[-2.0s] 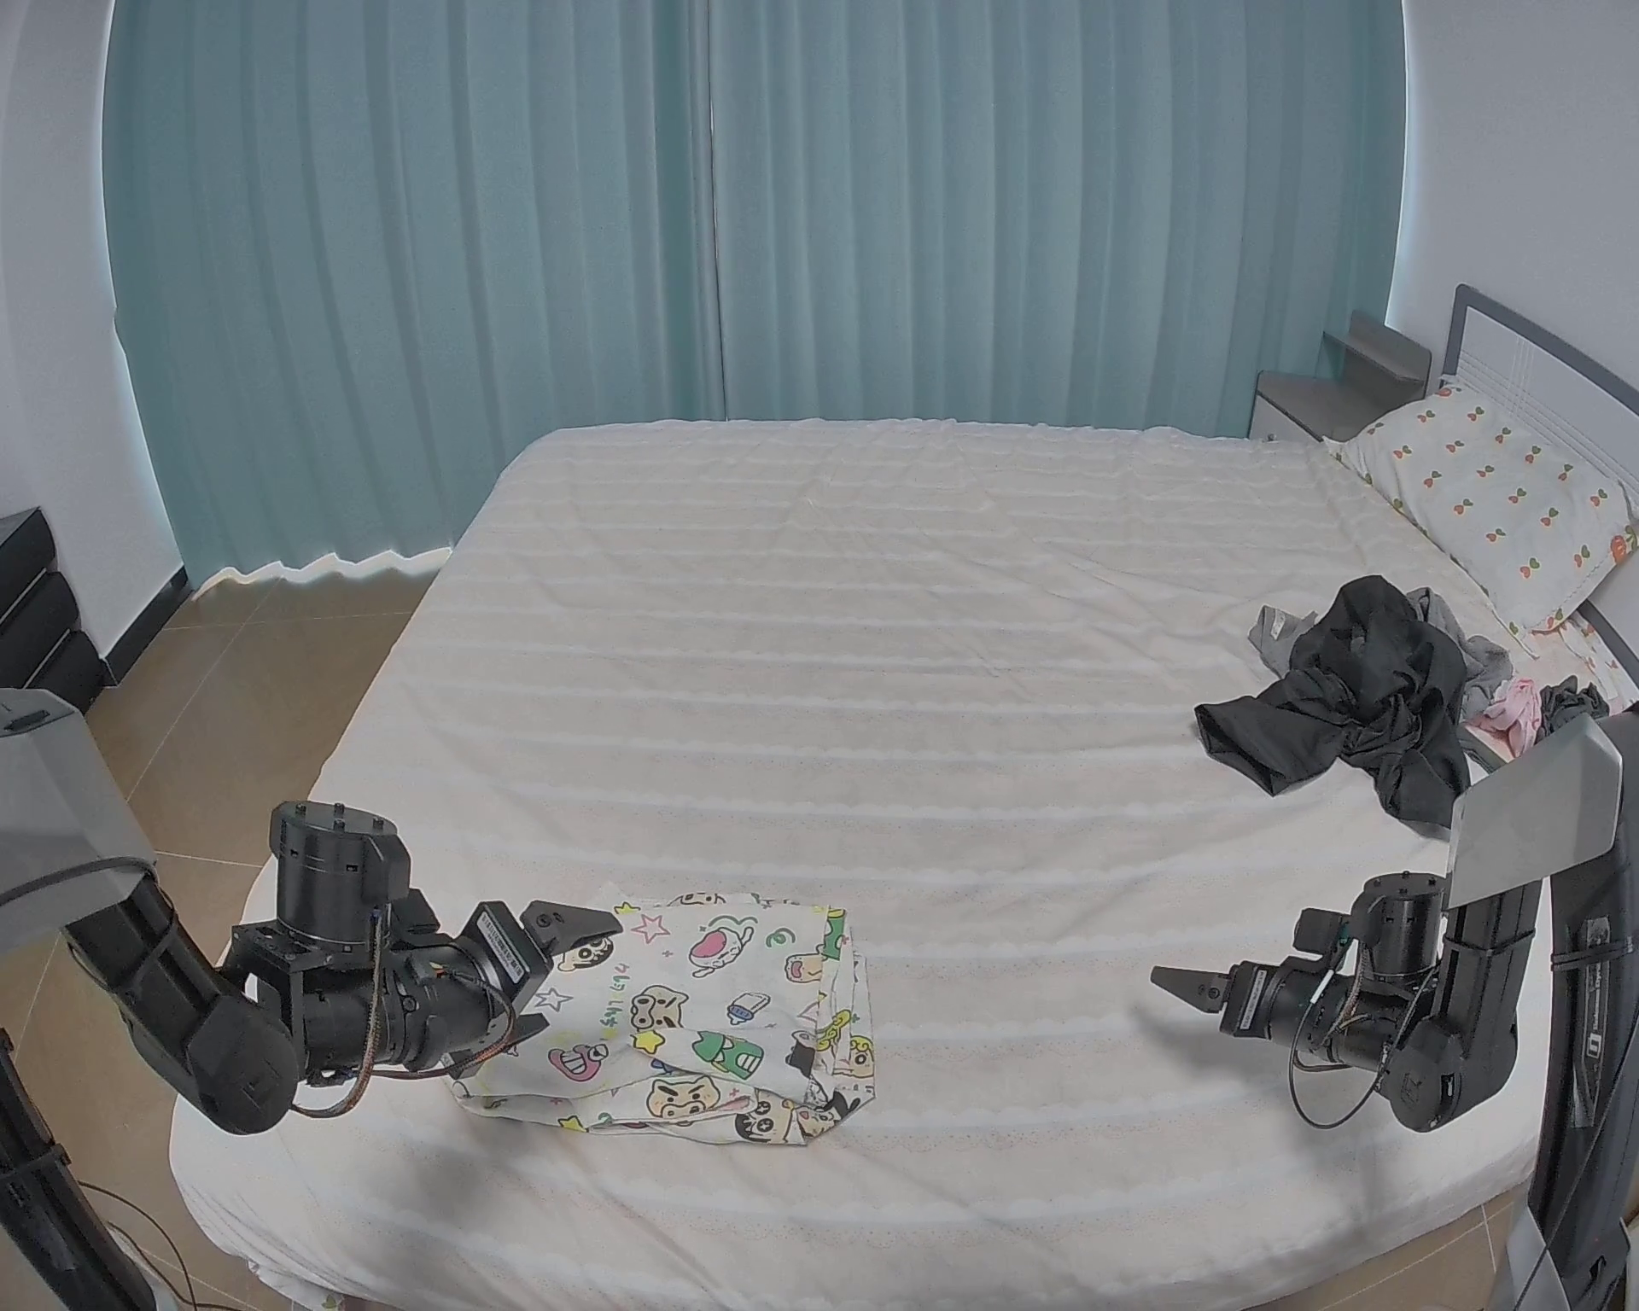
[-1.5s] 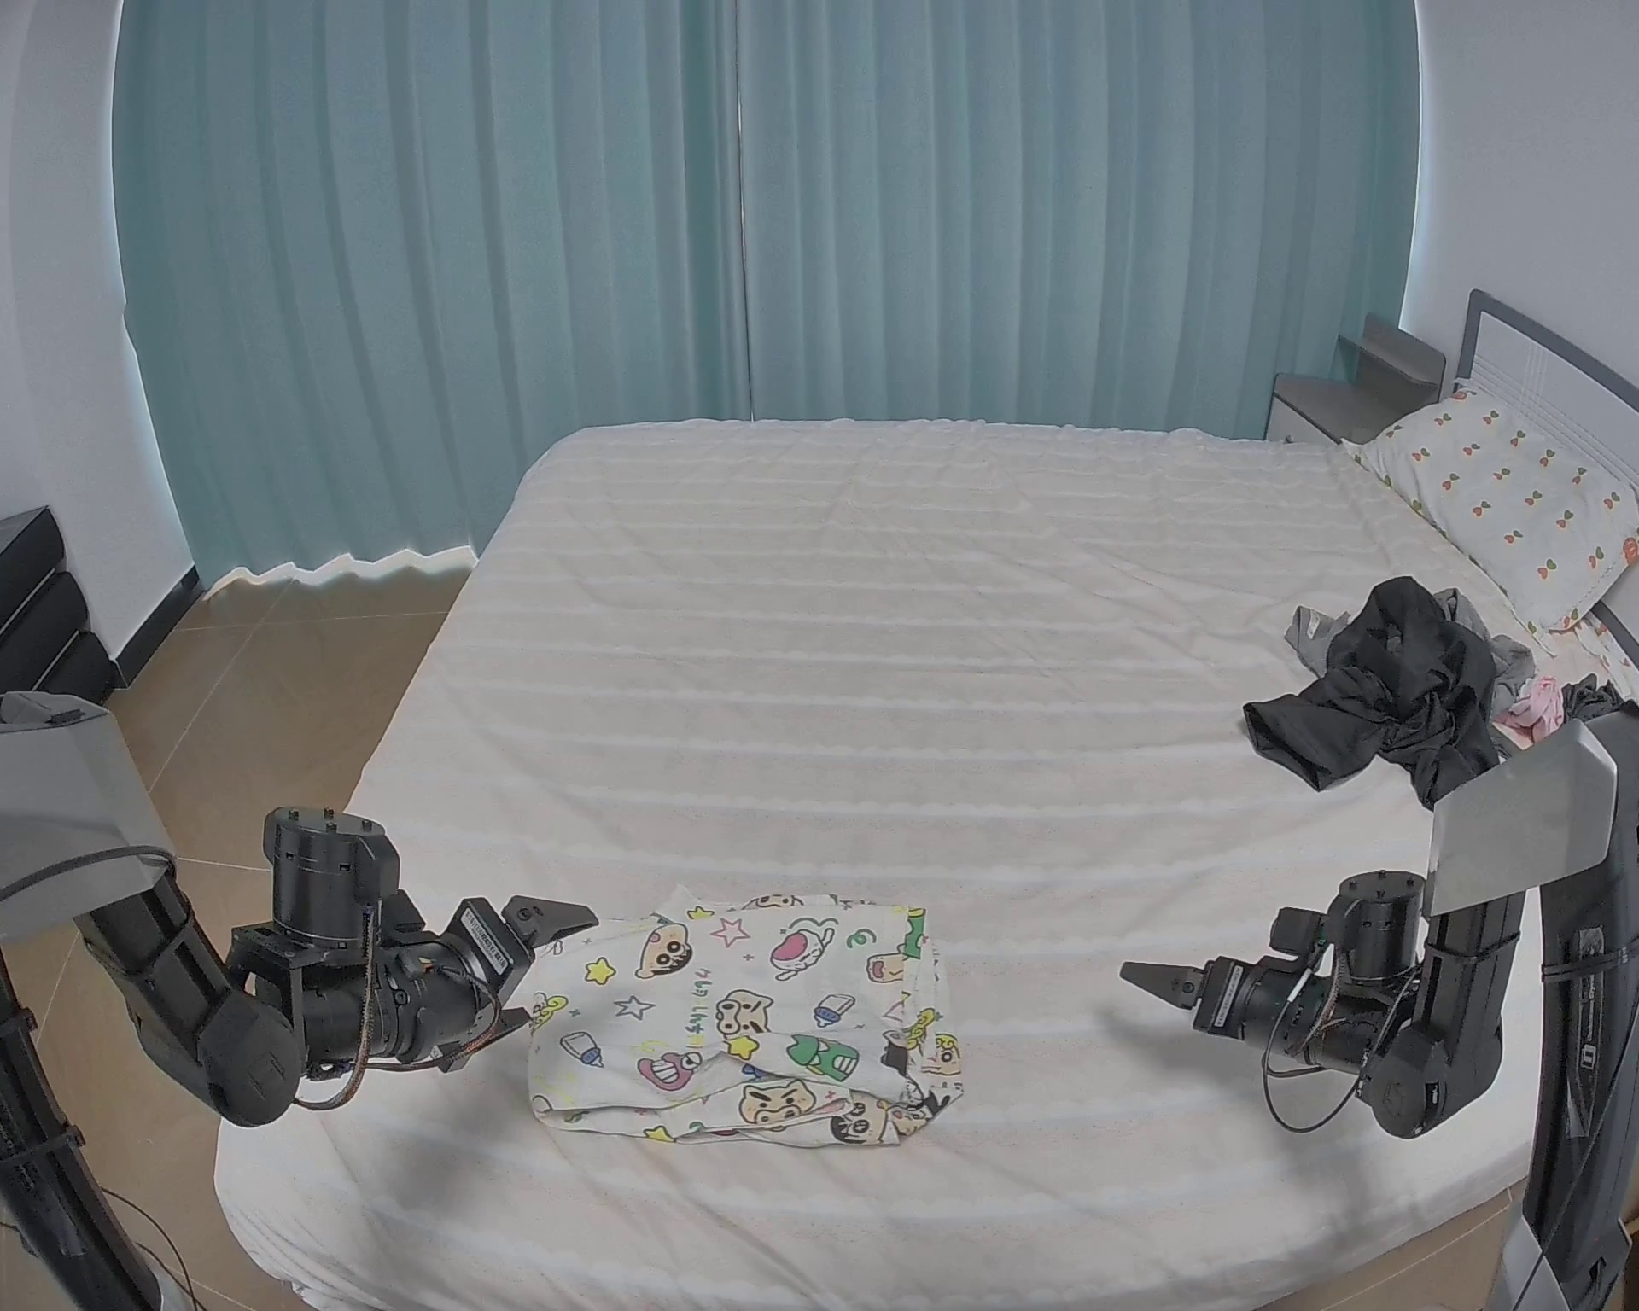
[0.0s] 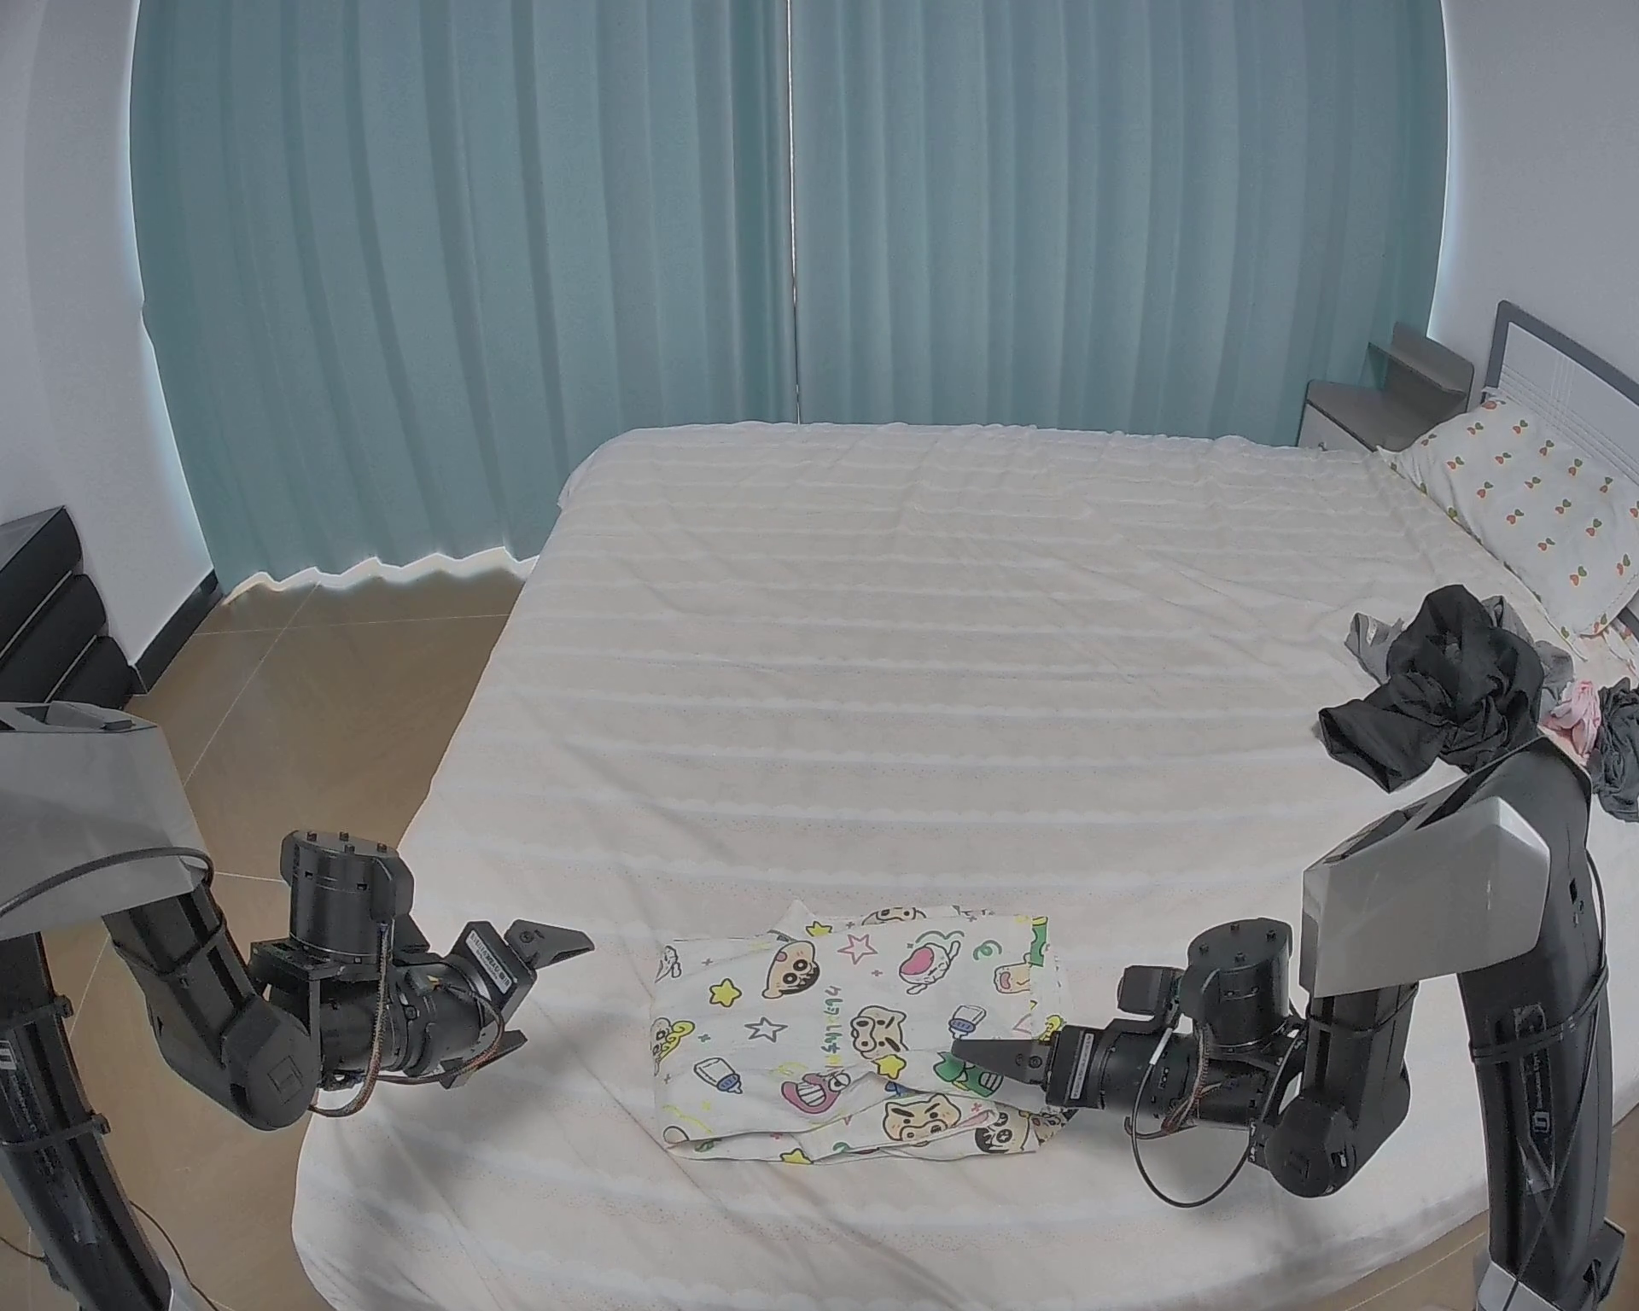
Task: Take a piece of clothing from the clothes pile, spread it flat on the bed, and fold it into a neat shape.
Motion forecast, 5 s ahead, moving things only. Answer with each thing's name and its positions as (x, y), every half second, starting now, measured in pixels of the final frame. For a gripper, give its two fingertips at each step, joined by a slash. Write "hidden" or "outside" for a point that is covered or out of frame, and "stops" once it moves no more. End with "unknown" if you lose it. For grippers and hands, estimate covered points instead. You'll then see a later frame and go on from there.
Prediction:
robot's right gripper: (961, 1045)/(1035, 1055) (957, 1069)/(1034, 1071) (1006, 1081)/(1009, 1080) (1045, 1103)/(1049, 1102) (1059, 1113)/(1062, 1112) (1027, 1067)/(1109, 1042) (992, 905)/(1072, 917) (972, 918)/(1048, 930) (982, 923)/(1027, 931) (1016, 922)/(1019, 923) (1040, 898)/(1044, 898)

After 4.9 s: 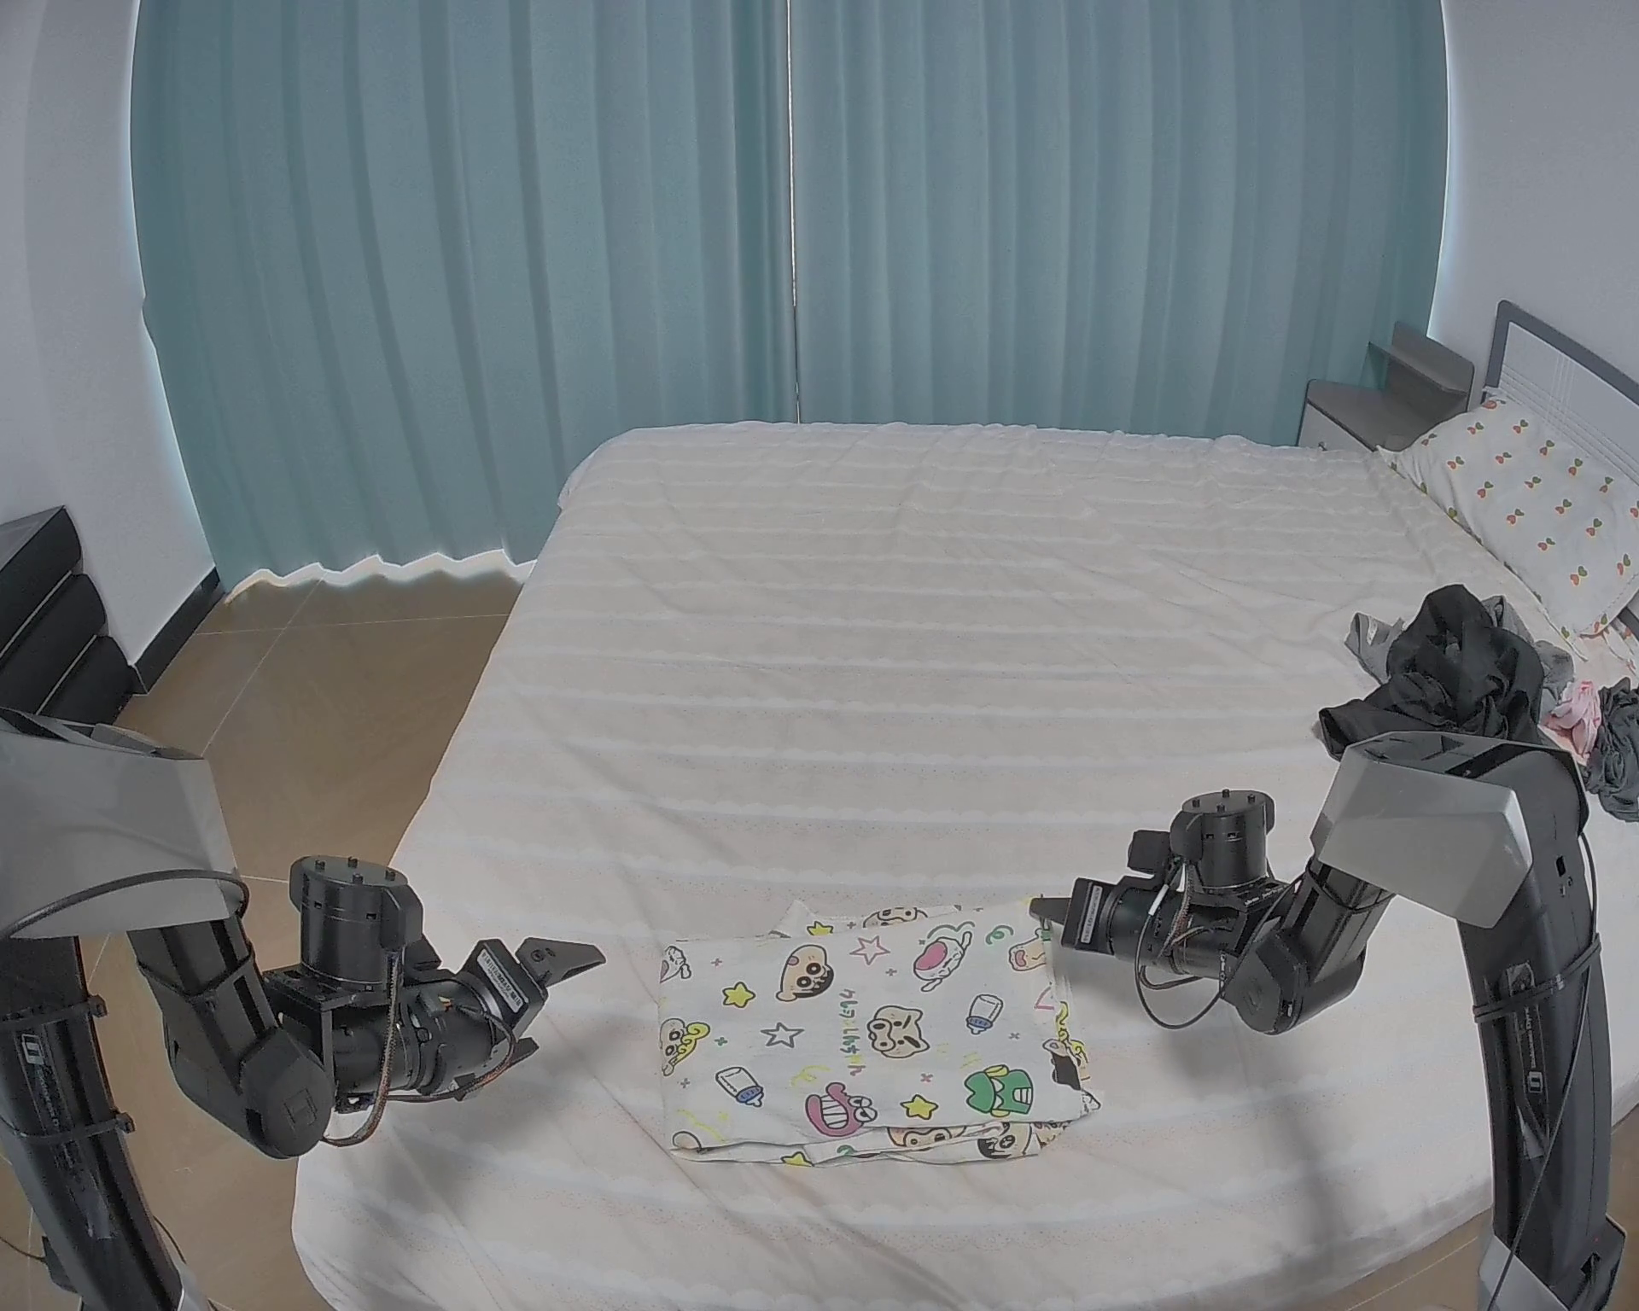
robot's left gripper: (533, 1043)/(597, 961) (533, 1044)/(597, 961) (542, 1040)/(617, 973) (597, 1030)/(693, 1000) (633, 1047)/(738, 1031) (687, 1045)/(774, 1036) (732, 1035)/(741, 1033) stops
robot's right gripper: (1038, 900)/(1042, 901) (1045, 901)/(1049, 901) (1023, 916)/(1098, 933) (985, 1000)/(1067, 1009) (971, 1014)/(1059, 1020) (982, 1009)/(1036, 1013) (1004, 1005)/(1010, 1005) (1008, 1011)/(1020, 1012) (992, 1035)/(1078, 1032) (974, 1025)/(1051, 1018) (1014, 1027)/(1020, 1026)

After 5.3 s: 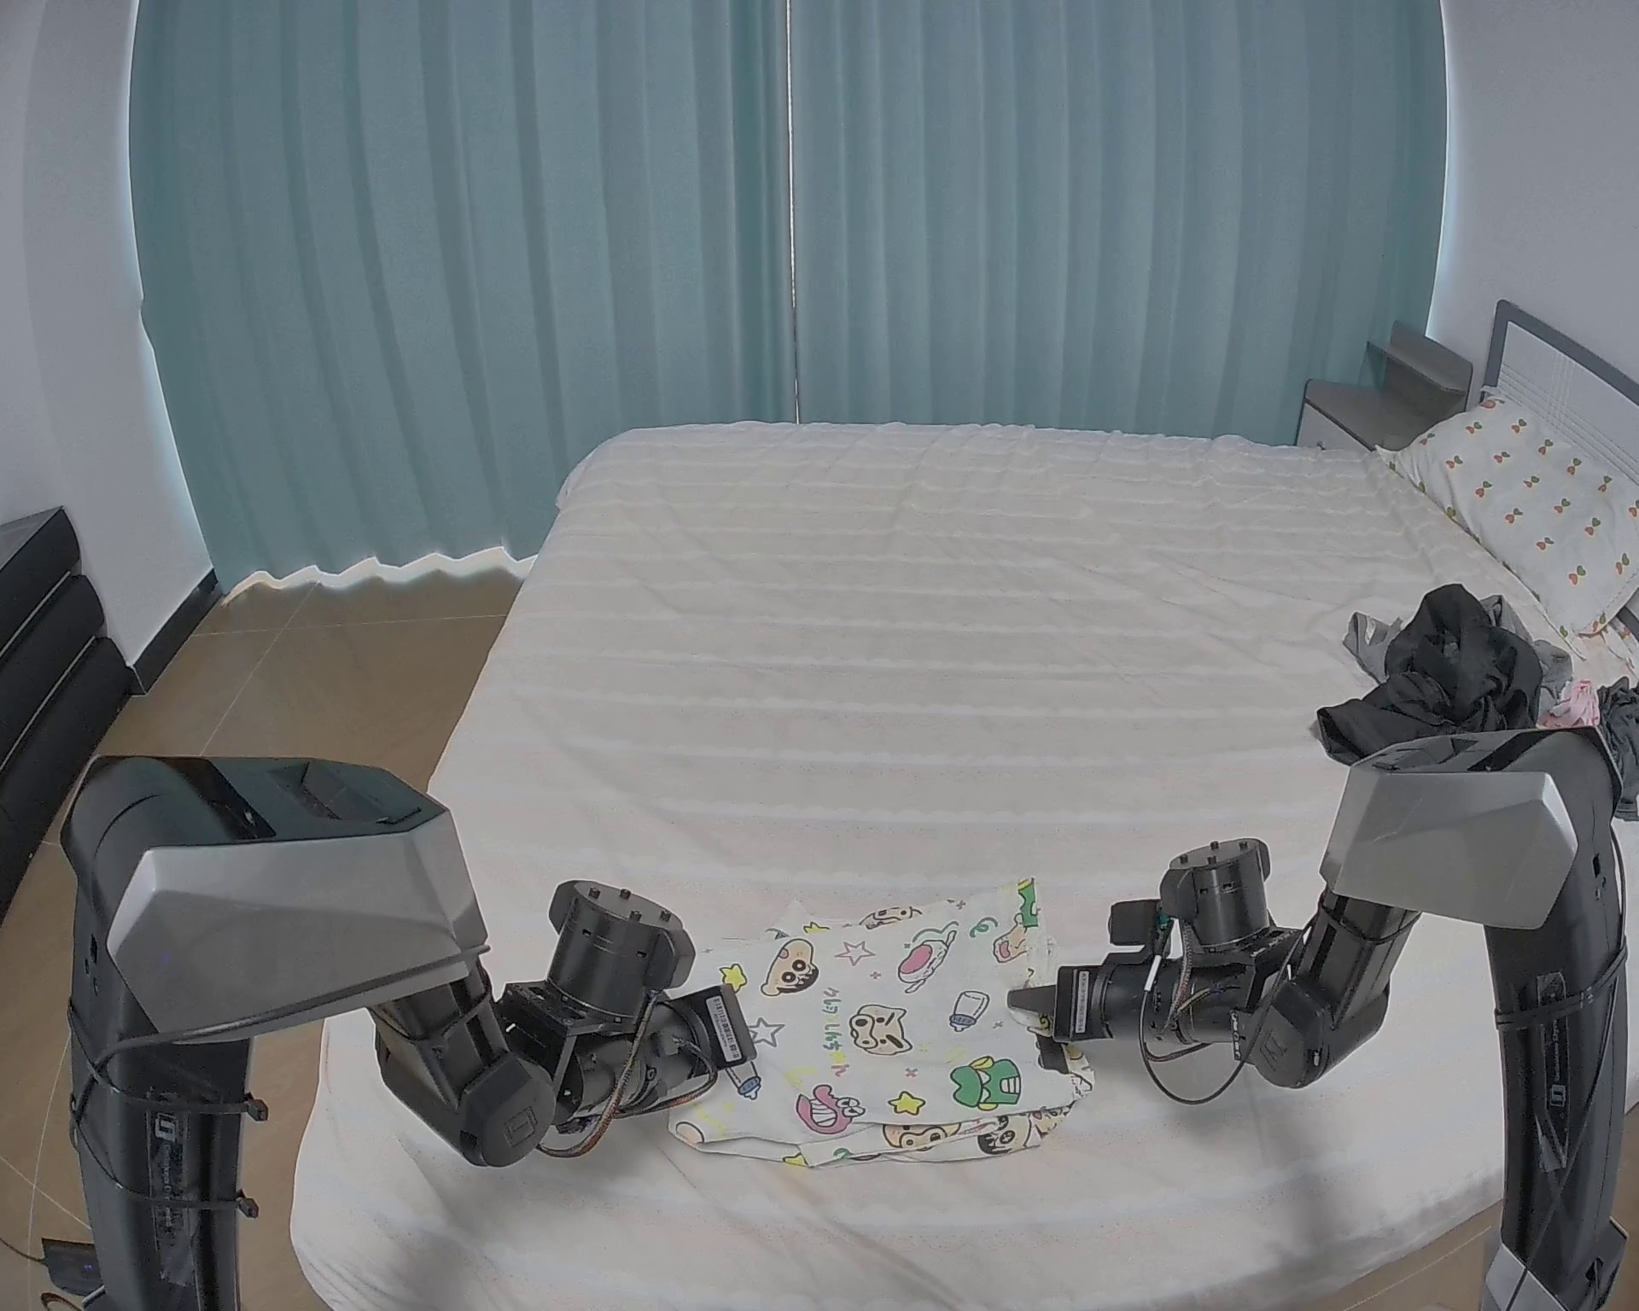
white cartoon-print garment: (866, 1029) (868, 1045) (886, 1052) (909, 1060) (929, 1062) (933, 1069) (927, 1080) stops
robot's left gripper: (722, 1027)/(733, 1024) (731, 1039)/(741, 1036) (750, 1039)/(761, 1036) (768, 1045)/(779, 1042) (780, 1054)/(791, 1051) (772, 1068)/(783, 1066) (706, 1080)/(813, 1059) (595, 1015)/(707, 984) (401, 832)/(523, 786) (136, 796)/(251, 753) outside
robot's right gripper: (1015, 993)/(1021, 993) (1026, 1002)/(1031, 1002) (1038, 998)/(1044, 998) (1060, 1001)/(1065, 1001) (1092, 991)/(1097, 992) (1085, 1008)/(1090, 1008) (1041, 1023)/(1117, 1024) (1121, 930)/(1202, 940) (1269, 826)/(1343, 832) (1413, 983)/(1481, 938) (1514, 1111)/(1599, 1022)

